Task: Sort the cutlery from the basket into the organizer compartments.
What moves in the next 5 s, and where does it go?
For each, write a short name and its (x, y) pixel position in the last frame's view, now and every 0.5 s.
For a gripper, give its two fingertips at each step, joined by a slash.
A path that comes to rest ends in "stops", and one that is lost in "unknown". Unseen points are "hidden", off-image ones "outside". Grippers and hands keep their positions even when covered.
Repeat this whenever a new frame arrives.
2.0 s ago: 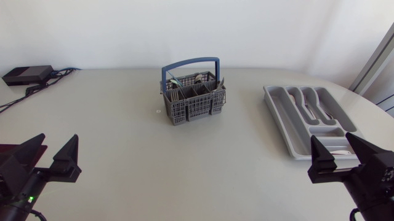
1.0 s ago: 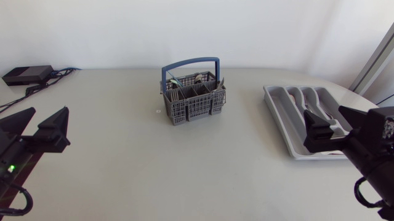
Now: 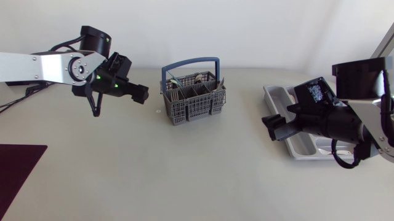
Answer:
gray cutlery basket with blue handle: (194, 96) (194, 96) (194, 96) (187, 111) (181, 126) (180, 129) (182, 128) (187, 126) (193, 123) stops
metal fork: (177, 104) (177, 104) (177, 104) (166, 122) (156, 141) (154, 145) (156, 144) (162, 138) (169, 130) stops
metal table knife: (174, 97) (174, 97) (174, 97) (167, 113) (160, 128) (159, 131) (161, 130) (165, 124) (167, 118) stops
robot's left gripper: (129, 93)/(149, 100) (155, 81)/(170, 87) (165, 80)/(169, 82) (154, 96)/(157, 97) (139, 113)/(147, 119) (110, 117)/(118, 122) (138, 137)/(139, 137) (154, 127)/(154, 127) (159, 123)/(159, 123) (157, 134)/(157, 134) (153, 133)/(153, 133)
robot's right gripper: (261, 121)/(288, 110) (254, 118)/(279, 107) (252, 119)/(276, 107) (248, 119)/(273, 107) (237, 120)/(260, 108) (227, 124)/(240, 117) (223, 123)/(224, 122) (227, 126)/(227, 126) (230, 130)/(230, 130) (231, 130)/(231, 130) (237, 131)/(238, 131)

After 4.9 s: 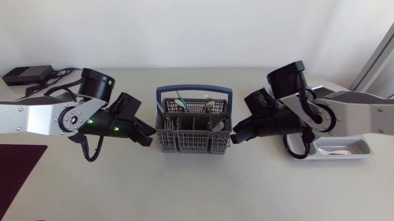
metal fork: (171, 131) (171, 131) (171, 131) (171, 131) (171, 131) (171, 131) (169, 120) (166, 109) (173, 105) (183, 102) (193, 100)
robot's left gripper: (156, 136)/(156, 136) (147, 126)/(151, 132) (157, 132)/(162, 148) (164, 127)/(169, 144) (173, 130)/(176, 140) (174, 130)/(175, 133) (168, 121)/(168, 121) (162, 104)/(162, 104) (153, 85)/(153, 85) (123, 43)/(123, 43) (181, 84)/(181, 84)
robot's right gripper: (234, 131)/(234, 131) (241, 132)/(255, 123) (233, 144)/(251, 130) (232, 147)/(250, 132) (232, 152)/(249, 137) (231, 153)/(248, 138) (230, 156)/(246, 141) (227, 159)/(244, 144) (228, 159)/(245, 143) (239, 142)/(259, 122) (239, 157)/(258, 125)

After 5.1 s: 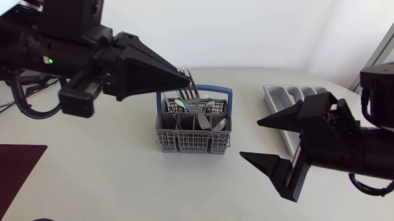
metal fork: (195, 99) (203, 108) (211, 117) (220, 126) (221, 127) (237, 136) (243, 141) (280, 114) (305, 100) (313, 95) (313, 99)
robot's left gripper: (190, 90)/(190, 90) (222, 117)/(222, 117) (226, 113)/(226, 113) (227, 113)/(227, 113) (224, 111)/(225, 113) (208, 104)/(215, 116) (202, 87)/(214, 105) (169, 69)/(188, 87) (138, 78)/(158, 96) (131, 98)/(150, 116) (134, 107)/(152, 126)
robot's right gripper: (238, 157)/(258, 124) (222, 147)/(240, 115) (217, 138)/(226, 123) (216, 135)/(217, 131) (219, 134)/(219, 134) (237, 142)/(237, 142) (244, 147)/(244, 147) (283, 118)/(283, 118) (305, 101)/(305, 101) (315, 97)/(315, 97) (317, 101)/(317, 101)

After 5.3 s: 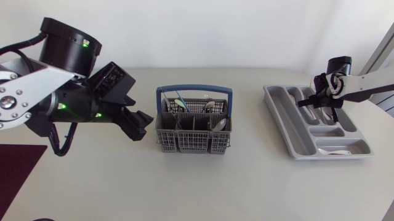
robot's left gripper: (135, 107)/(153, 126) (137, 111)/(155, 130) (139, 113)/(157, 132) (141, 113)/(158, 133) (140, 114)/(158, 134) (144, 116)/(161, 137) (146, 118)/(163, 139) stops
robot's right gripper: (319, 104)/(319, 104) (316, 108)/(317, 108) (310, 110)/(323, 107) (318, 92)/(342, 87) (314, 101)/(335, 97) (307, 110)/(320, 107) (309, 111)/(315, 110) (310, 112)/(312, 111) (309, 113)/(310, 113) (311, 113)/(312, 113) (315, 111)/(316, 111)

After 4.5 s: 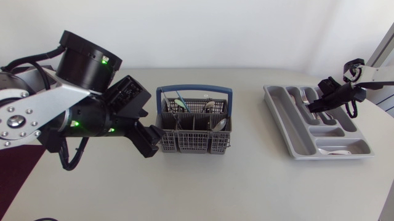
metal table knife: (172, 113) (172, 113) (172, 113) (172, 113) (172, 113) (172, 113) (173, 113) (174, 112) (177, 106) (177, 94) (171, 72)
robot's left gripper: (147, 119)/(164, 139) (147, 119)/(164, 139) (147, 119)/(164, 139) (143, 117)/(161, 137) (148, 116)/(165, 135) (157, 117)/(175, 128) (164, 113)/(178, 119) (171, 116)/(177, 118) (184, 116)/(184, 116) (182, 98)/(182, 98) (179, 75)/(179, 75)
robot's right gripper: (311, 113)/(312, 113) (315, 111)/(316, 111) (315, 113)/(316, 113) (313, 102)/(331, 100) (300, 93)/(322, 88) (284, 95)/(307, 87) (278, 104)/(301, 97) (275, 110)/(297, 102) (274, 109)/(297, 100) (263, 113)/(285, 101) (247, 109)/(270, 89)

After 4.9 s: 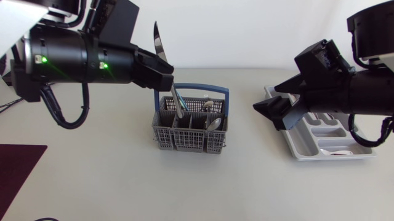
metal table knife: (167, 70) (186, 78) (204, 86) (211, 93) (209, 97) (236, 90) (292, 78) (342, 75) (349, 87) (341, 100) (338, 108)
robot's left gripper: (174, 76)/(174, 76) (201, 78)/(201, 78) (219, 92)/(219, 92) (220, 96)/(220, 96) (217, 93)/(220, 95) (192, 68)/(206, 75) (164, 44)/(188, 50) (177, 87)/(199, 108) (182, 106)/(202, 132) (184, 112)/(202, 140) (182, 120)/(199, 149)
robot's right gripper: (252, 109)/(275, 90) (227, 123)/(245, 97) (217, 143)/(229, 115) (213, 150)/(217, 137) (214, 151)/(214, 150) (231, 143)/(231, 142) (289, 113)/(290, 113) (341, 101)/(342, 101) (346, 109)/(347, 108) (338, 121)/(339, 121) (335, 125)/(341, 124)

